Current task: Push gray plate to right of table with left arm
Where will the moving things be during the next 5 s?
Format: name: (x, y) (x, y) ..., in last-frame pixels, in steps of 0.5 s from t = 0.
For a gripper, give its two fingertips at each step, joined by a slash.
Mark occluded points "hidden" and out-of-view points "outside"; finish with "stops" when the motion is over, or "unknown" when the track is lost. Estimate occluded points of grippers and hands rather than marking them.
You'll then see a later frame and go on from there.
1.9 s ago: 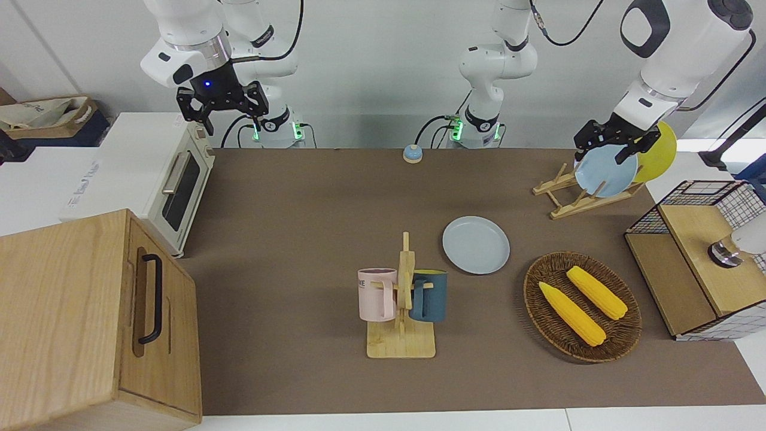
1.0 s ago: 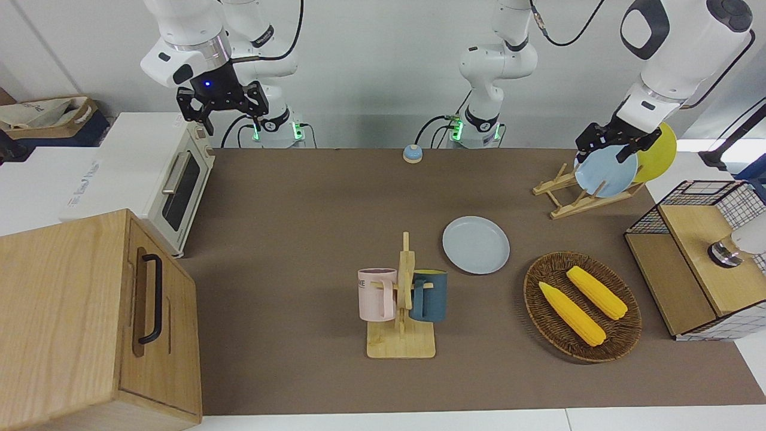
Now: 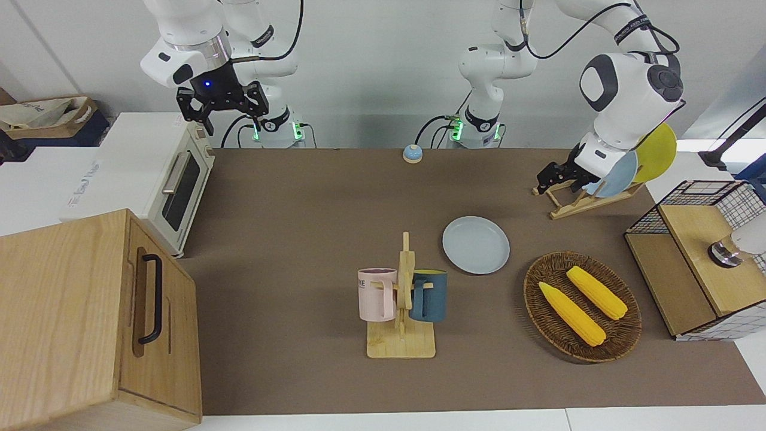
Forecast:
gray plate: (476, 244) (476, 244) (476, 244) (476, 244) (475, 244) (475, 244) (474, 244) (470, 244) (454, 243) (436, 239) (420, 236)
robot's left gripper: (540, 190)/(570, 188) (516, 205)/(544, 199) (502, 215)/(528, 208) (495, 225)/(520, 217) (485, 234)/(510, 225) (487, 235)/(505, 229) (494, 234)/(497, 233) (494, 234)/(496, 233) (476, 231)/(477, 231) (456, 227)/(458, 227) (441, 223)/(442, 223)

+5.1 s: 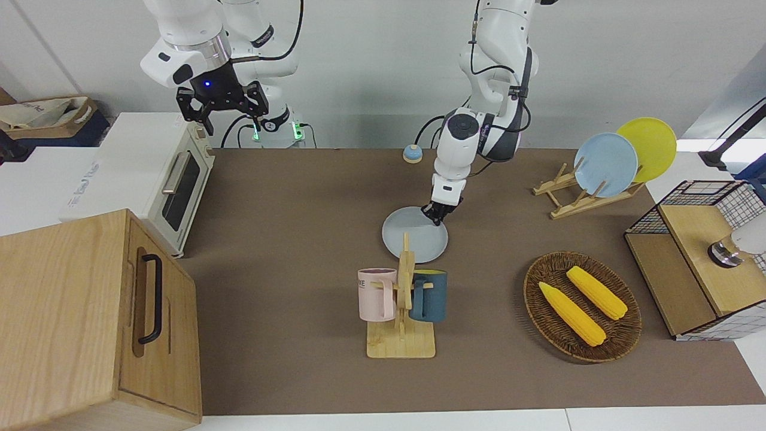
gray plate: (415, 235) (392, 232) (367, 233) (346, 232) (340, 231) stops
robot's left gripper: (436, 222)/(437, 221) (413, 220)/(414, 219) (390, 220)/(391, 219) (369, 218)/(370, 217) (363, 218)/(366, 216) (358, 219)/(377, 208) (363, 216)/(388, 202) (415, 187)/(444, 174) (466, 177)/(499, 166) (523, 176)/(559, 170) (566, 173)/(603, 171)

